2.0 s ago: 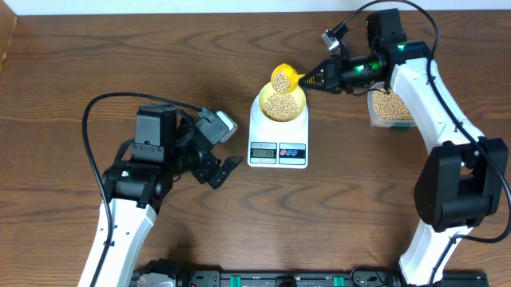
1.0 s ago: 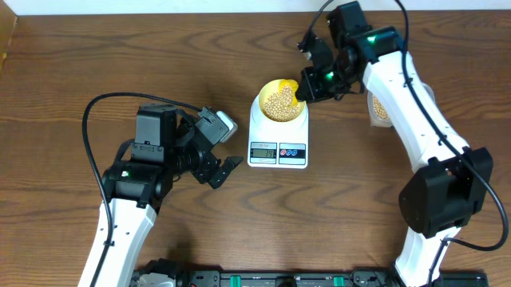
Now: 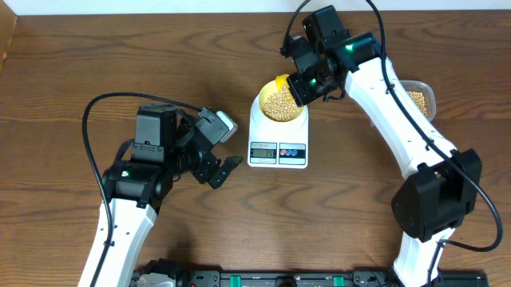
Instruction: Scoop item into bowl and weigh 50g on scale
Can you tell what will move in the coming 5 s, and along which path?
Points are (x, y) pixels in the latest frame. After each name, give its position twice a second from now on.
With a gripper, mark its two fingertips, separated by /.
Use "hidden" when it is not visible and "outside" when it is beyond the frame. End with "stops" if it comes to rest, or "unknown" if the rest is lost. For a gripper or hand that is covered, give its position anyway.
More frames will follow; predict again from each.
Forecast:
yellow scoop: (285, 88) (284, 87) (288, 82) (305, 75) (343, 77) (391, 84) hidden hidden hidden hidden (280, 87)
robot's right gripper: (293, 93)/(293, 93) (292, 92)/(292, 92) (295, 88)/(295, 88) (310, 79)/(310, 79) (374, 76)/(374, 76) (404, 90)/(404, 90) (402, 96)/(402, 96) (399, 94)/(399, 94) (352, 51)/(352, 51) (298, 75)/(298, 75) (290, 92)/(290, 92)

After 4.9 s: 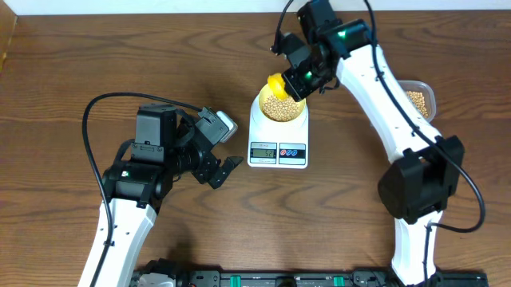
yellow scoop: (279, 86) (281, 89) (282, 93) (283, 93) (285, 92) (284, 93) (283, 94) (279, 95) (275, 95) stops
robot's right gripper: (288, 91)/(288, 91) (292, 95)/(292, 95) (291, 96)/(291, 96) (291, 98)/(291, 98) (294, 95)/(294, 95) (293, 96)/(293, 96) (291, 97)/(291, 97) (289, 100)/(289, 100) (286, 106)/(286, 106) stops

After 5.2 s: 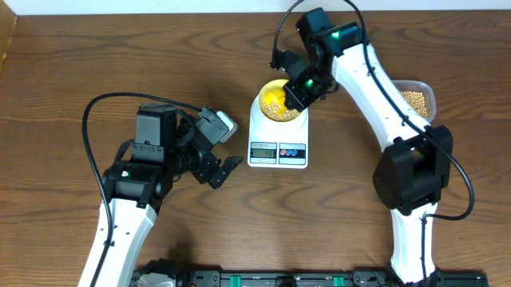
yellow scoop: (276, 99) (283, 94) (294, 83) (295, 79) (312, 64) (347, 45) (399, 73) (416, 87) (416, 89) (389, 75) (340, 50)
robot's right gripper: (288, 105)/(288, 105) (297, 98)/(297, 98) (309, 88)/(309, 88) (311, 85)/(311, 85) (322, 75)/(322, 75) (367, 57)/(367, 57) (428, 90)/(428, 90) (421, 95)/(421, 95) (420, 92)/(420, 92) (405, 85)/(405, 85) (346, 57)/(346, 57)

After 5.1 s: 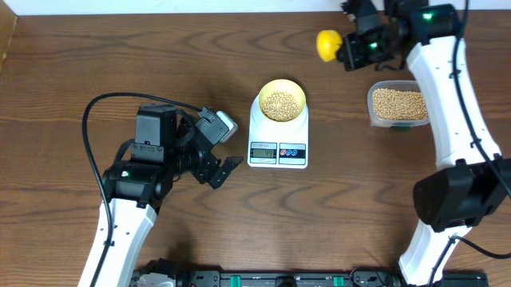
yellow scoop: (331, 45) (287, 65) (280, 76) (281, 84) (282, 89) (282, 89) (281, 90) stops
robot's right gripper: (335, 56)/(335, 56) (296, 75)/(296, 75) (287, 86)/(287, 86) (289, 94)/(289, 94) (292, 97)/(292, 97) (293, 97)/(293, 97) (291, 103)/(291, 103) (286, 102)/(286, 102) (288, 102)/(288, 102) stops

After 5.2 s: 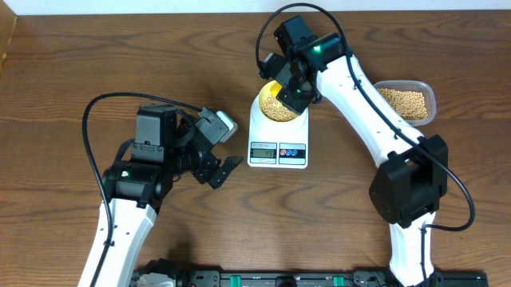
yellow scoop: (279, 91) (279, 90) (279, 90) (279, 90) (278, 95) (277, 100) (276, 103) (276, 104) (277, 97) (278, 90) (279, 84)
robot's right gripper: (292, 100)/(292, 100) (293, 99)/(293, 99) (293, 99)/(293, 99) (293, 99)/(293, 99) (293, 101)/(293, 101) (292, 108)/(292, 108) (286, 111)/(286, 111) (288, 109)/(288, 109) (293, 102)/(293, 102) (294, 101)/(294, 101) (293, 93)/(293, 93)

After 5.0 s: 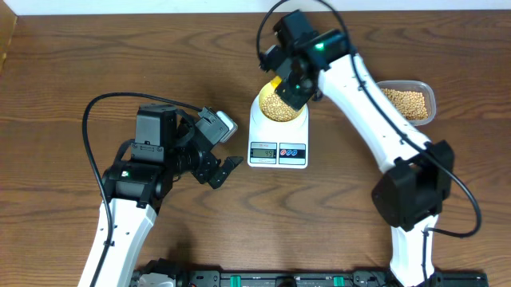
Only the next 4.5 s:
yellow scoop: (279, 84) (350, 52) (418, 68) (402, 86) (393, 94) (389, 99) (386, 99) (390, 97) (369, 87) (350, 81)
robot's right gripper: (293, 93)/(293, 93) (378, 59)/(378, 59) (426, 77)/(426, 77) (411, 90)/(411, 90) (398, 105)/(398, 105) (395, 102)/(395, 102) (393, 103)/(393, 103) (401, 101)/(401, 101) (386, 91)/(386, 91) (338, 85)/(338, 85)

